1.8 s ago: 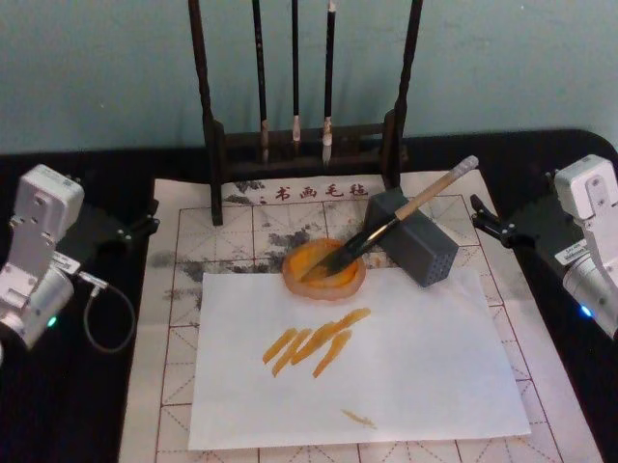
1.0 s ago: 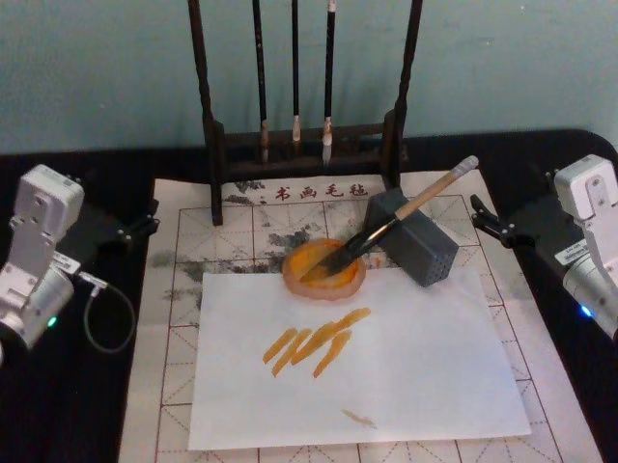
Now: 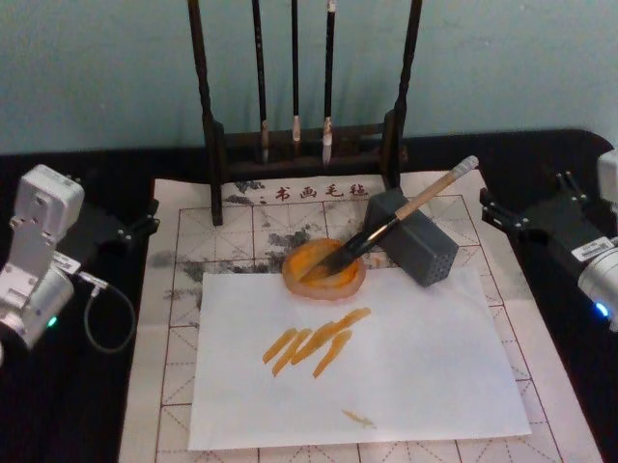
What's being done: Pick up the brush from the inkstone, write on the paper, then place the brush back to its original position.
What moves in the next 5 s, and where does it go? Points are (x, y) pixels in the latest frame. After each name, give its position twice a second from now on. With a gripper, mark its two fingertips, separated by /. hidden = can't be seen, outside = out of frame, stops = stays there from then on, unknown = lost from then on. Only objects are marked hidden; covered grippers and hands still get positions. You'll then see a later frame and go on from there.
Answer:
robot's right gripper: (485, 191)/(541, 166) (480, 197)/(530, 191) (457, 191)/(496, 198) (441, 180)/(470, 199) (432, 174)/(458, 196) (431, 167)/(455, 192) (431, 164)/(453, 190) (431, 163)/(454, 189) (431, 164)/(454, 189) (434, 167)/(449, 185) (441, 175)/(446, 180)

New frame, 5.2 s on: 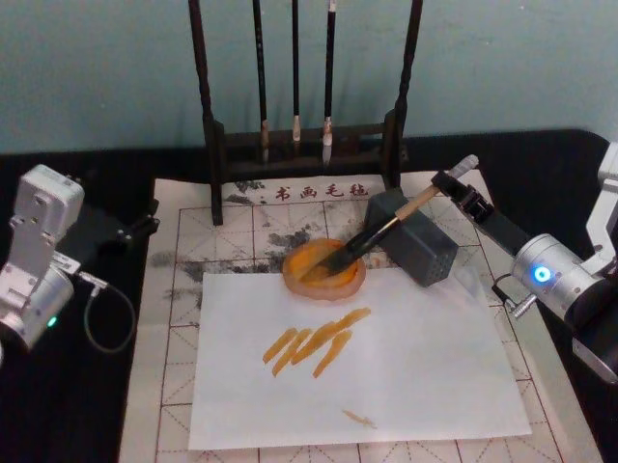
large calligraphy brush with wooden handle: (387, 222) (387, 222) (387, 219) (390, 208) (386, 208) (381, 211) (378, 216) (374, 221) (371, 227) (368, 233) (365, 239)
robot's right gripper: (441, 175)/(446, 180) (441, 175)/(446, 180) (442, 171)/(446, 177) (447, 160)/(450, 166) (446, 155)/(449, 161) (435, 159)/(439, 164) (429, 160)/(433, 164) (422, 163)/(427, 165) (414, 168)/(420, 169) (410, 174)/(415, 174) (403, 180)/(409, 180)

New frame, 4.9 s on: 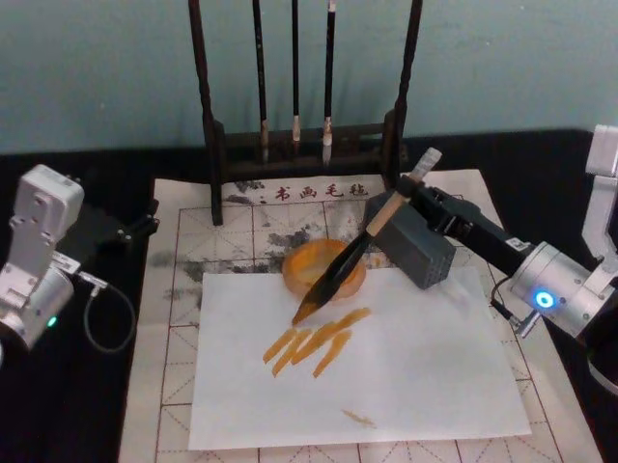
large calligraphy brush with wooden handle: (365, 238) (364, 244) (368, 245) (376, 241) (385, 238) (394, 234) (400, 227) (402, 212) (403, 200) (394, 200) (383, 208)
robot's right gripper: (405, 179)/(410, 179) (403, 185)/(409, 185) (407, 186)/(413, 185) (417, 181)/(423, 181) (429, 177)/(435, 176) (437, 173)/(443, 173) (443, 170)/(449, 169) (453, 150)/(459, 151) (451, 142)/(457, 144) (442, 145)/(448, 148) (429, 155)/(435, 158)

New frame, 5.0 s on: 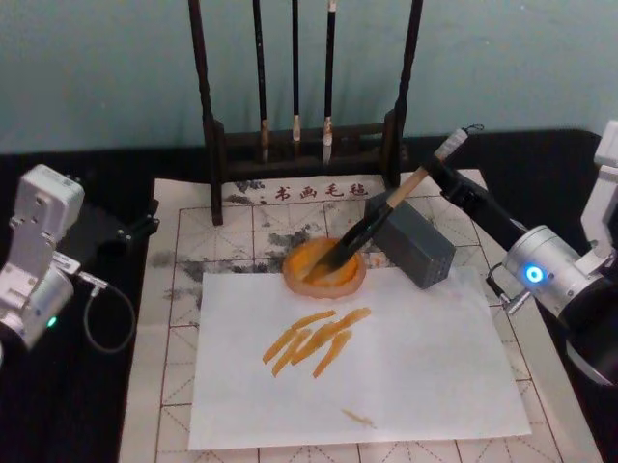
large calligraphy brush with wooden handle: (383, 208) (380, 212) (380, 216) (381, 220) (382, 223) stops
robot's right gripper: (429, 155)/(435, 158) (425, 161)/(431, 164) (428, 167)/(434, 170) (430, 173)/(436, 177) (432, 178)/(438, 182) (434, 181)/(440, 184) (433, 181)/(439, 185) (429, 181)/(439, 187) (422, 175)/(446, 189) stops

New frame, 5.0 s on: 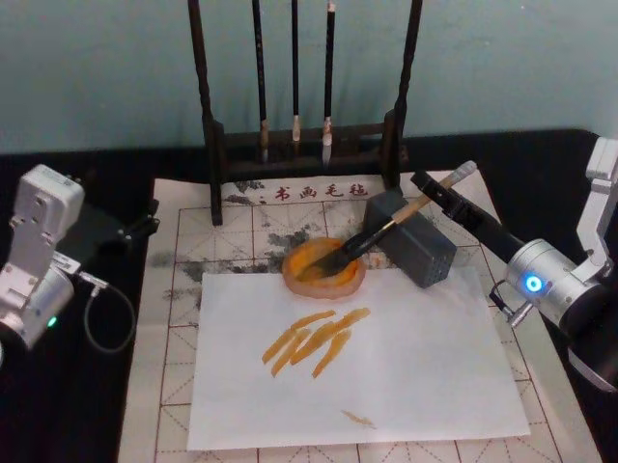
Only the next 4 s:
robot's right gripper: (420, 173)/(450, 191) (428, 171)/(458, 187) (452, 189)/(488, 194) (462, 211)/(508, 195) stops

